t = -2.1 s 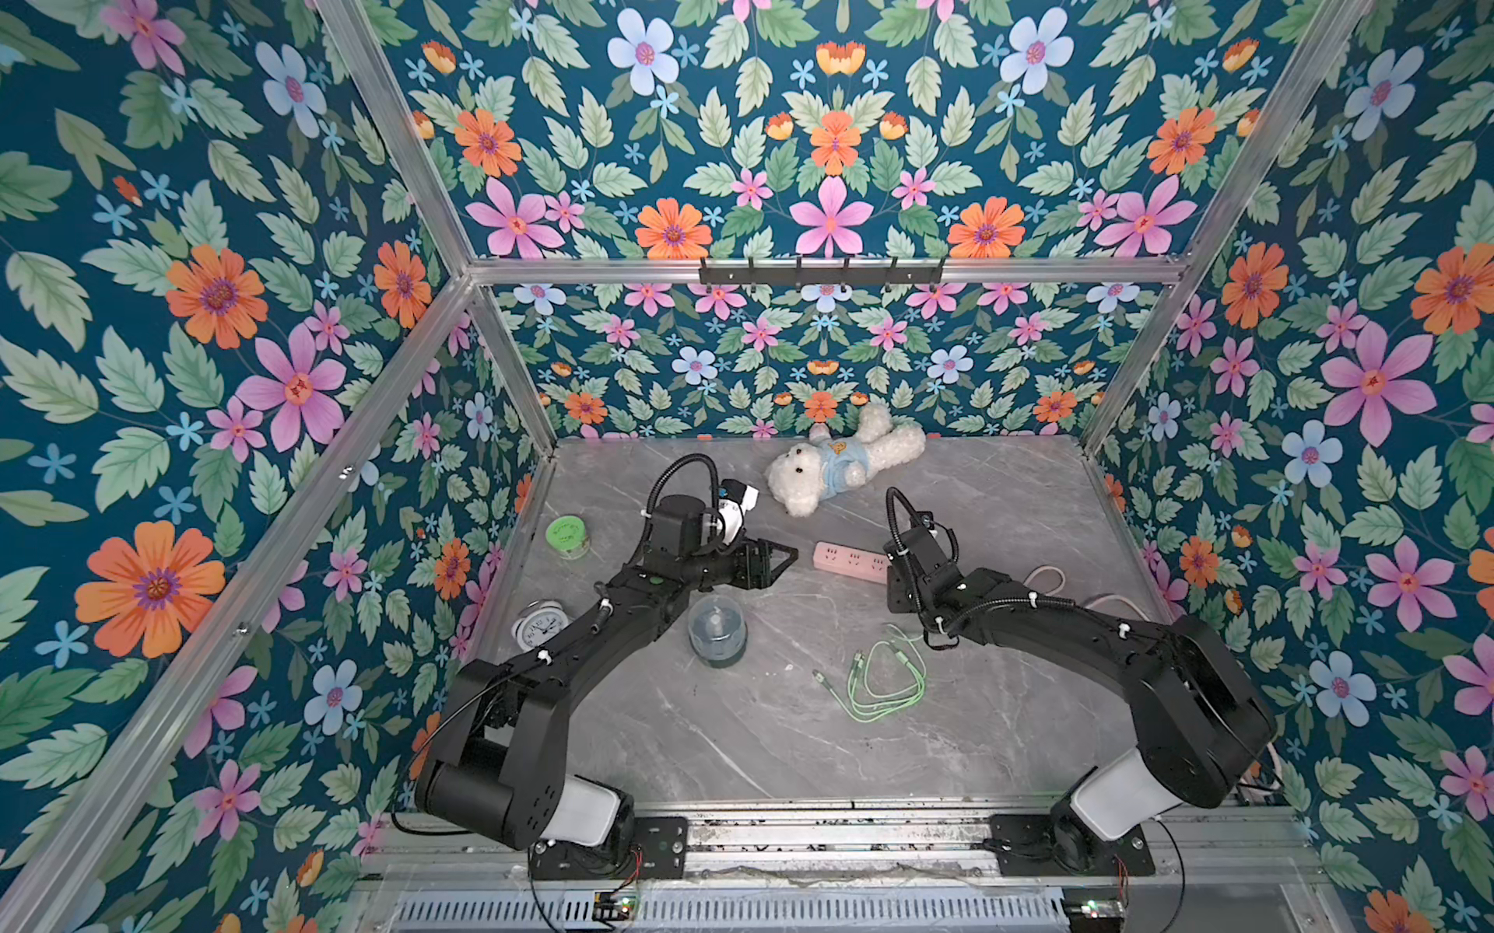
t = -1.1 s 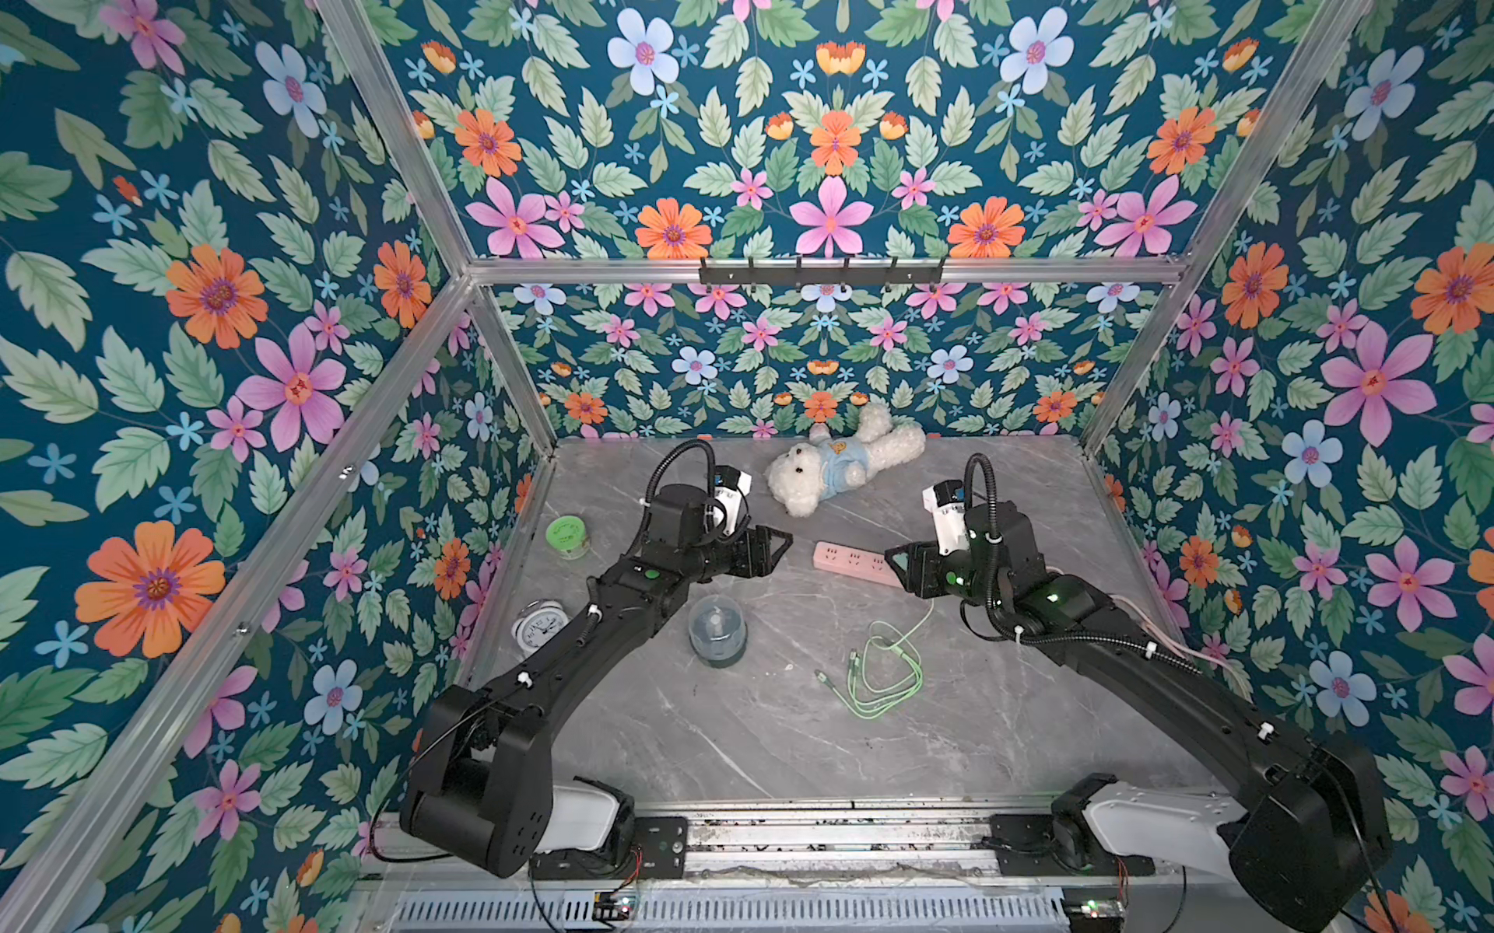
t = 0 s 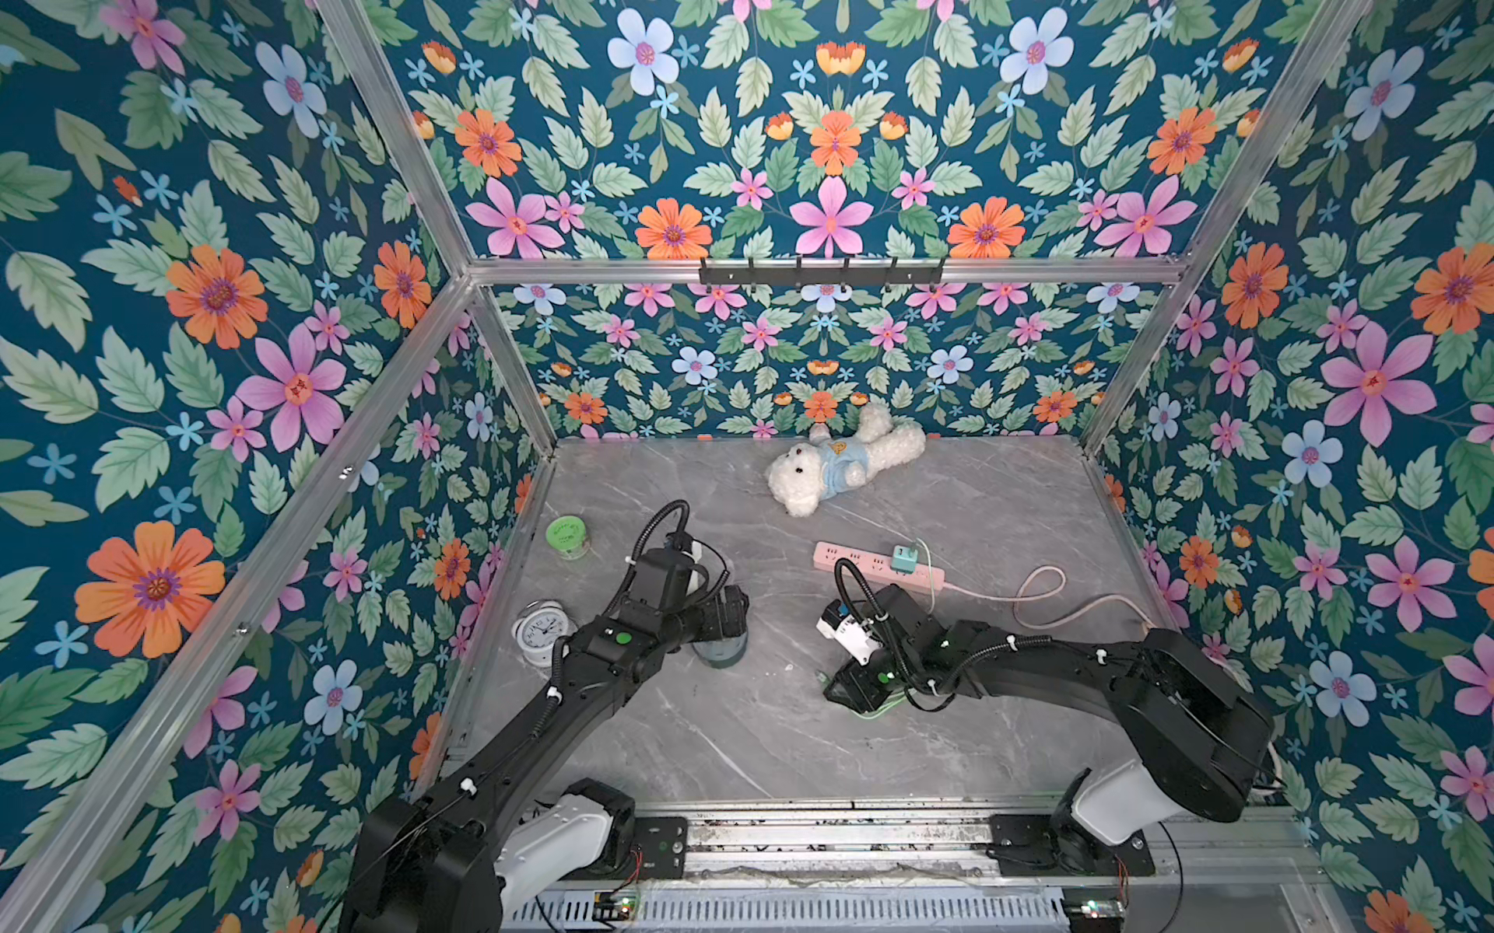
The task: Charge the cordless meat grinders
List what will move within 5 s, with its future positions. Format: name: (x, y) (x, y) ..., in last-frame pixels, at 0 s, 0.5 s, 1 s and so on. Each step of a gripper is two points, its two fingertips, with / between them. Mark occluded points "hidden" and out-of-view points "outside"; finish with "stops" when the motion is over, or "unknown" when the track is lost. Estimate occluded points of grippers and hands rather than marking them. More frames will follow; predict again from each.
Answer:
dark green meat grinder: (717, 627) (721, 632) (720, 630) (737, 626) (756, 627) (768, 633) (780, 640) stops
robot's left gripper: (693, 607)/(747, 602) (689, 616)/(744, 611) (689, 629)/(745, 623) (710, 613)/(756, 614) (741, 601)/(784, 611) (762, 612)/(801, 628) stops
robot's right gripper: (826, 696)/(843, 679) (825, 698)/(842, 681) (822, 697)/(833, 685) (835, 693)/(836, 692) (852, 690)/(853, 690) (835, 672)/(836, 672) (821, 672)/(821, 672) stops

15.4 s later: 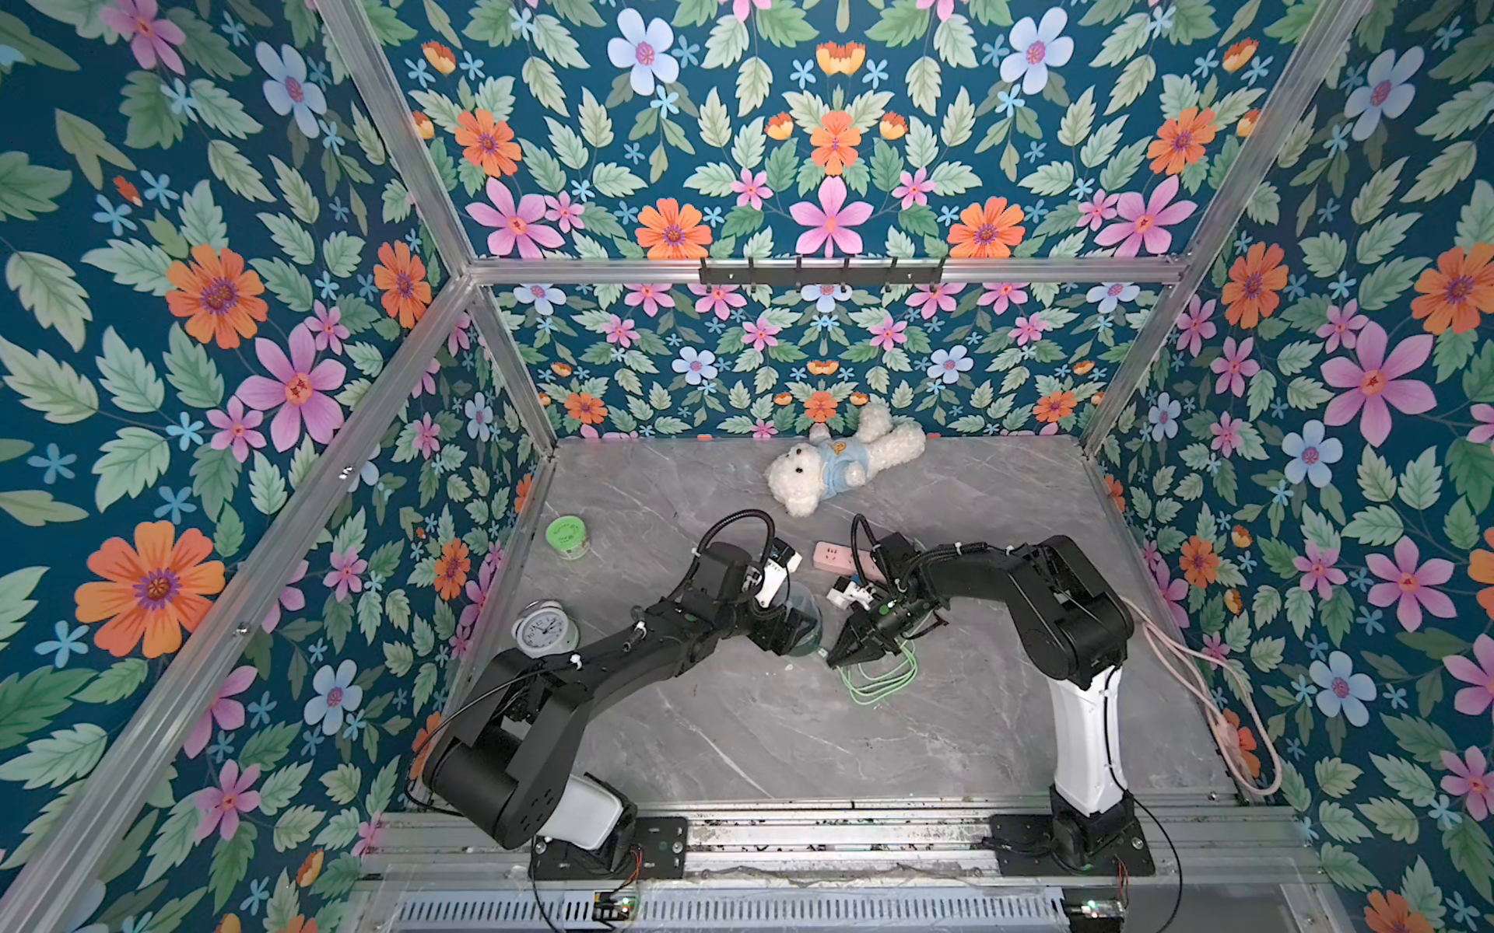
dark green meat grinder: (796, 620) (805, 644) (791, 652) (770, 648) (759, 643) (756, 641) (756, 641) (749, 640) stops
robot's left gripper: (784, 605)/(817, 629) (799, 626)/(828, 649) (786, 628)/(817, 649) (747, 618)/(786, 636) (738, 613)/(785, 631) (722, 591)/(775, 608) (722, 590)/(774, 606) (722, 590)/(774, 607) (719, 592)/(771, 609) (736, 588)/(782, 604) (796, 595)/(824, 611)
robot's right gripper: (829, 660)/(830, 661) (825, 648)/(826, 649) (833, 658)/(833, 658) (839, 668)/(842, 669) (834, 670)/(842, 672) (835, 685)/(837, 684) (831, 696)/(838, 693) (821, 711)/(829, 703) (802, 705)/(802, 704) (846, 692)/(847, 692) (841, 645)/(842, 644)

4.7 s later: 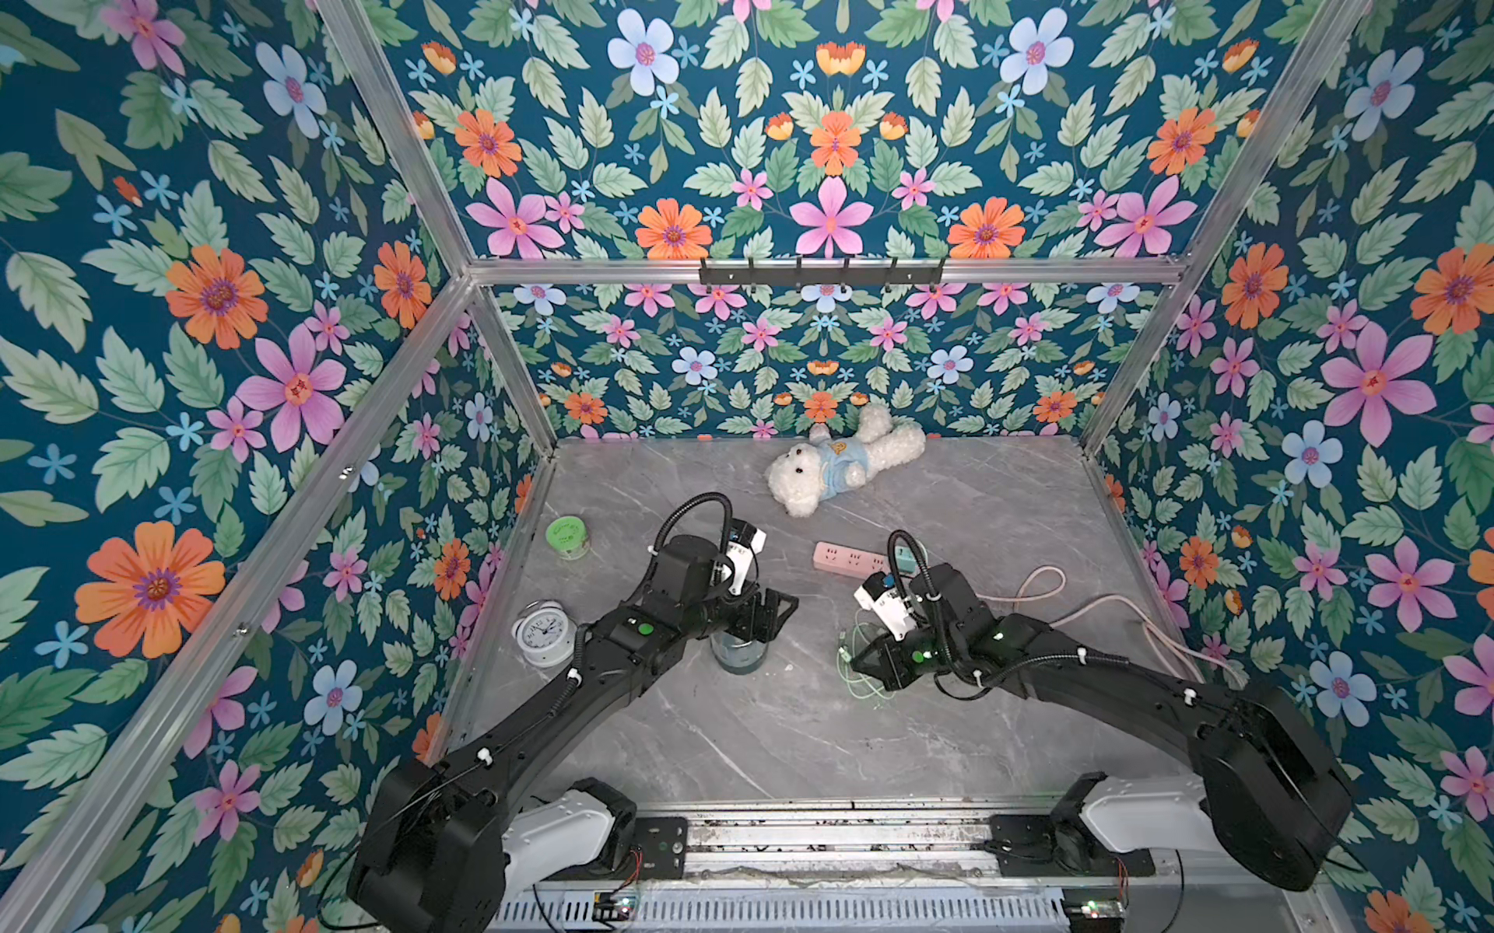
light green charging cable: (868, 658) (859, 655) (857, 653) (859, 651) (851, 649) (850, 648) stops
robot's left gripper: (759, 588)/(798, 603) (802, 596)/(826, 610) (815, 599)/(826, 606) (823, 603)/(824, 604) (825, 604)/(825, 605) (825, 605)/(825, 606) (824, 608)/(824, 608) (822, 604)/(822, 604) (816, 600)/(816, 601) (806, 594)/(806, 594) (804, 586)/(804, 586)
robot's right gripper: (852, 666)/(853, 666) (837, 633)/(837, 632) (830, 626)/(830, 626) (828, 622)/(828, 622) (824, 628)/(826, 625) (825, 628)/(825, 624) (823, 626)/(823, 625) (823, 628)/(822, 625) (819, 622)/(819, 621) (820, 614)/(819, 611) (815, 609)/(812, 605)

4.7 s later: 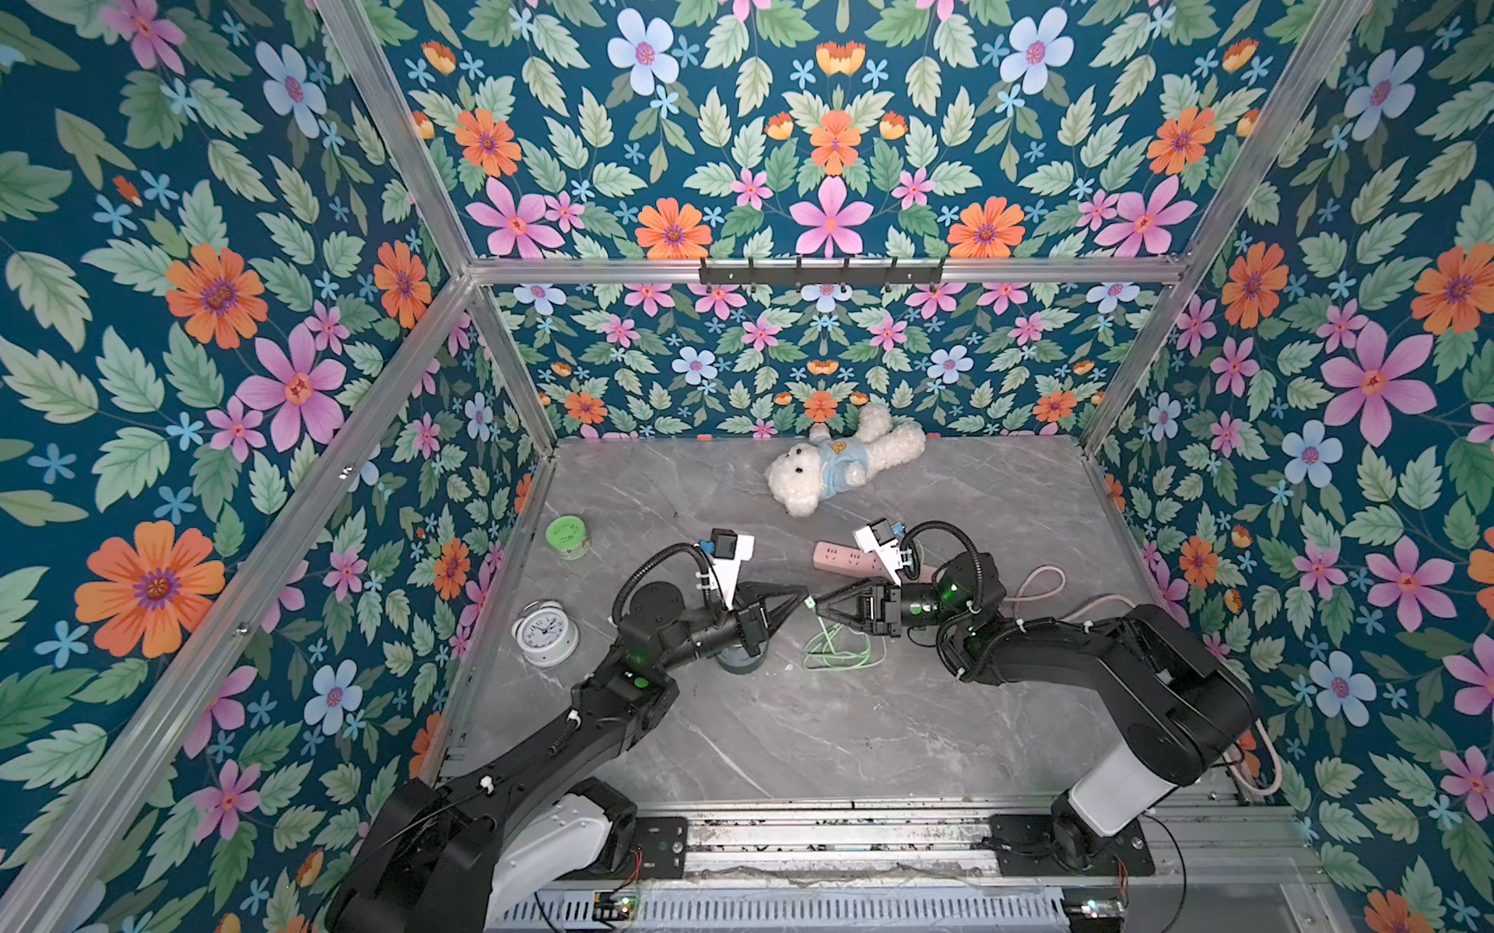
light green charging cable: (843, 639) (843, 639) (843, 639) (843, 641) (844, 646) (847, 655) (851, 663) stops
robot's left gripper: (806, 589)/(806, 590) (803, 585)/(804, 585) (805, 585)/(805, 585) (804, 589)/(804, 589) (767, 564)/(802, 582) (712, 624)/(765, 625) (709, 656)/(764, 659) (717, 659)/(771, 664) (713, 646)/(766, 651) (727, 636)/(776, 644) (733, 615)/(779, 620)
robot's right gripper: (818, 608)/(815, 604) (814, 608)/(812, 606) (811, 604)/(810, 603) (809, 604)/(809, 603) (814, 610)/(814, 610) (823, 637)/(824, 637) (821, 645)/(821, 645) (818, 649)/(819, 649) (814, 650)/(815, 650) stops

